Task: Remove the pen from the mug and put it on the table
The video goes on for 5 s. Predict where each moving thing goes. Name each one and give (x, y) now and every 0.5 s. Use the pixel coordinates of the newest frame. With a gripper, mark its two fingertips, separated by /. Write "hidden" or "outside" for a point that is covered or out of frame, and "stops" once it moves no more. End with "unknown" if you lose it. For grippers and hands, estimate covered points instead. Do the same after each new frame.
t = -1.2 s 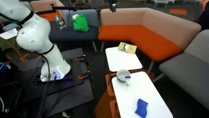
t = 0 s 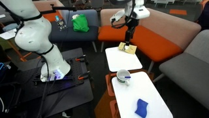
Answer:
pen with blue cap: (125, 77) (125, 77) (125, 77) (125, 77) (125, 77) (125, 77) (125, 77) (126, 77) (126, 77) (127, 77) (131, 76)
gripper: (128, 45)/(131, 38) (122, 64)/(127, 58) (122, 65)/(127, 59) (124, 69)/(128, 63) (126, 76)/(130, 70) (124, 77)/(129, 73) (122, 77)/(125, 73) (126, 78)/(128, 75) (127, 79)/(128, 78) (129, 80)/(129, 79) (130, 76)/(130, 75)

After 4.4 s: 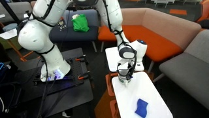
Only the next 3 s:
pen with blue cap: (127, 78) (130, 76) (134, 74) (136, 73) hidden hidden (142, 75)
gripper: (128, 80)/(129, 79) (129, 77)/(130, 76) (132, 75)/(133, 74) (137, 80)/(139, 80) (143, 80)/(145, 79) (143, 75)/(145, 75) (142, 79)/(144, 78)

